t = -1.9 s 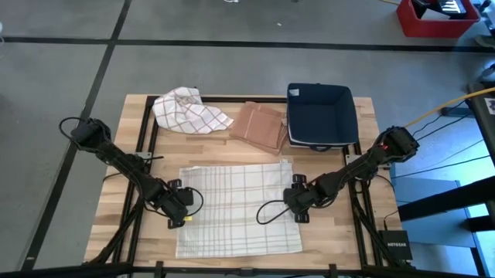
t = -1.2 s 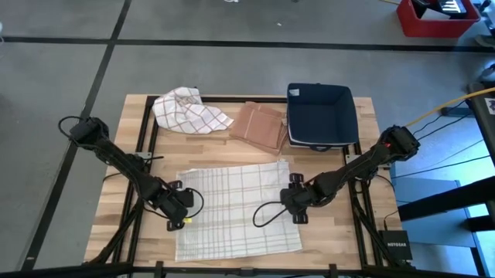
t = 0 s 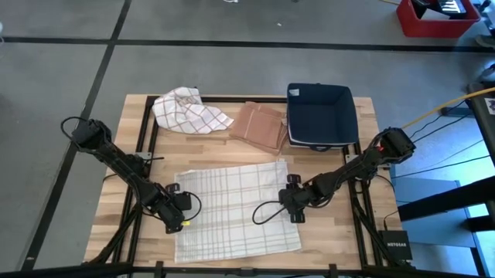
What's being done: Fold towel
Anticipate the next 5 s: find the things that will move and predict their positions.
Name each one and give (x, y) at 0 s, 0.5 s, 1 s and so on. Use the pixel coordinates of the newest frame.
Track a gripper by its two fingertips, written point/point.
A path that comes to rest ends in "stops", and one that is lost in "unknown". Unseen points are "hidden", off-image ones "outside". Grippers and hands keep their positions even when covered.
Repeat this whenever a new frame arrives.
white towel with grey plaid: (236, 212) (236, 209) (235, 205) (236, 186) (244, 208) (240, 219) (241, 204) (240, 198) (239, 198) stops
robot's left gripper: (181, 208)/(182, 217) (180, 214)/(180, 214) (180, 206)/(180, 206) (181, 180)/(181, 180) (182, 200)/(182, 200) (181, 204)/(181, 204) (185, 185)/(186, 186) (181, 177)/(183, 184) (200, 199)/(202, 206) (197, 205)/(199, 212) (236, 191)/(237, 199)
robot's right gripper: (286, 206)/(285, 195) (285, 199)/(285, 198) (288, 196)/(288, 196) (291, 176)/(291, 175) (297, 195)/(297, 195) (302, 207)/(302, 207) (298, 189)/(298, 188) (305, 191)/(307, 182) (274, 213)/(274, 204) (283, 215)/(283, 207) (272, 214)/(273, 206)

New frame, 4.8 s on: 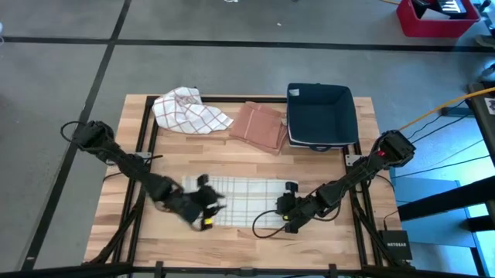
robot's left gripper: (226, 197)/(227, 205) (240, 198)/(240, 205) (237, 198)/(237, 206) (237, 199)/(237, 206) (237, 199)/(237, 206) (237, 199)/(237, 206) (237, 200)/(237, 207) (238, 198)/(238, 206) (236, 199)/(236, 207) (240, 202)/(241, 209) (243, 200)/(244, 207)
robot's right gripper: (276, 213)/(276, 205) (285, 216)/(286, 205) (296, 209)/(302, 202) (294, 207)/(301, 201) (287, 205)/(294, 200) (284, 198)/(287, 196) (288, 200)/(289, 199) (278, 199)/(278, 198) (271, 194)/(271, 193) (275, 197)/(276, 197) (259, 193)/(260, 192)

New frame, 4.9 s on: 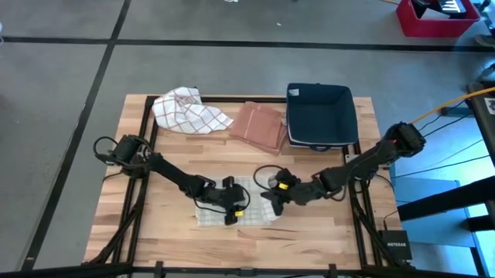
white towel with grey plaid: (237, 201) (239, 201) (239, 201) (237, 200) (236, 199) (235, 199) (233, 201) (234, 200) (231, 200) (226, 201) (226, 201)
robot's left gripper: (245, 200)/(245, 207) (225, 204)/(226, 211) (234, 206)/(234, 213) (219, 205)/(220, 213) (219, 202)/(219, 209) (218, 203)/(219, 211) (206, 204)/(206, 211) (224, 199)/(225, 207) (211, 203)/(213, 210) (198, 208)/(201, 215) (204, 202)/(206, 209)
robot's right gripper: (261, 194)/(262, 194) (257, 193)/(258, 193) (245, 197)/(245, 196) (239, 197)/(239, 197) (231, 197)/(232, 197) (231, 193)/(232, 192) (229, 197)/(233, 193) (234, 214)/(235, 206) (242, 217)/(242, 209) stops

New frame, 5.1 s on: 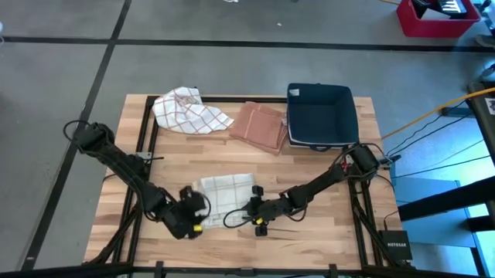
white towel with grey plaid: (226, 201) (226, 201) (226, 201) (224, 201) (220, 203) (219, 203) (218, 204) (218, 205) (217, 206) (241, 204) (262, 199)
robot's left gripper: (207, 209)/(209, 216) (212, 210)/(212, 218) (211, 212)/(211, 219) (211, 218)/(211, 218) (201, 221)/(201, 221) (192, 227)/(192, 233) (205, 184)/(207, 191) (186, 190)/(188, 196) (200, 185)/(202, 191) stops
robot's right gripper: (242, 218)/(242, 210) (243, 217)/(242, 208) (244, 216)/(243, 208) (244, 216)/(243, 208) (243, 216)/(243, 208) (243, 216)/(242, 208) (235, 211)/(235, 203) (238, 211)/(238, 203) (216, 215)/(217, 206) (245, 213)/(243, 206) (260, 197)/(261, 188)

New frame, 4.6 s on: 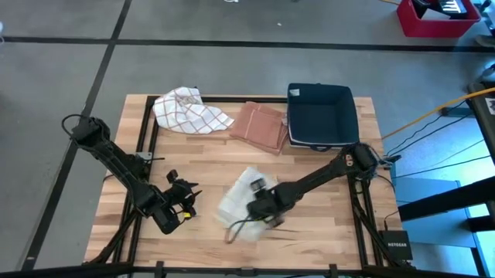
white towel with grey plaid: (247, 204) (266, 198) (285, 193) (300, 190) (312, 190) (324, 189) stops
white towel with red checks: (188, 113) (188, 113) (188, 113) (188, 113) (188, 113) (188, 113) (188, 113) (188, 113) (188, 113) (193, 124) (217, 163)
robot's left gripper: (199, 185)/(202, 191) (200, 185)/(203, 191) (200, 185)/(203, 191) (200, 186)/(203, 192) (200, 186)/(203, 192) (208, 178)/(211, 184) (205, 131)/(213, 139) (210, 123)/(216, 132) (207, 127)/(209, 132) (209, 142)/(209, 143) (220, 164)/(220, 164)
robot's right gripper: (259, 207)/(256, 200) (259, 196)/(260, 188) (271, 192)/(274, 185) (300, 187)/(304, 181) (312, 187)/(315, 181) (268, 214)/(269, 205) (271, 221)/(272, 212) (271, 220)/(271, 212) (271, 220)/(271, 212) (270, 219)/(271, 211) (268, 209)/(269, 201)

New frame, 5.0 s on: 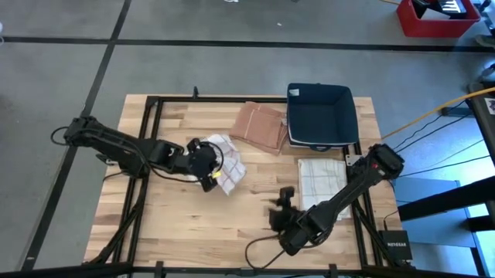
white towel with red checks: (217, 163) (228, 164) (229, 167) (230, 168) (231, 169) (233, 171) (242, 174) (247, 175) (244, 171) (241, 172) (241, 172)
robot's left gripper: (220, 164)/(220, 164) (230, 168)/(231, 168) (234, 169)/(234, 169) (235, 172)/(235, 173) (235, 173)/(235, 174) (233, 174)/(233, 175) (225, 171)/(227, 178) (250, 195)/(252, 204) (230, 189)/(231, 196) (233, 198)/(235, 204) (252, 213)/(253, 219)
robot's right gripper: (268, 209)/(269, 201) (250, 196)/(251, 187) (246, 188)/(248, 179) (244, 180)/(248, 172) (248, 176)/(252, 169) (250, 176)/(250, 176) (268, 163)/(268, 163) (279, 159)/(279, 158) (279, 162)/(279, 162) stops

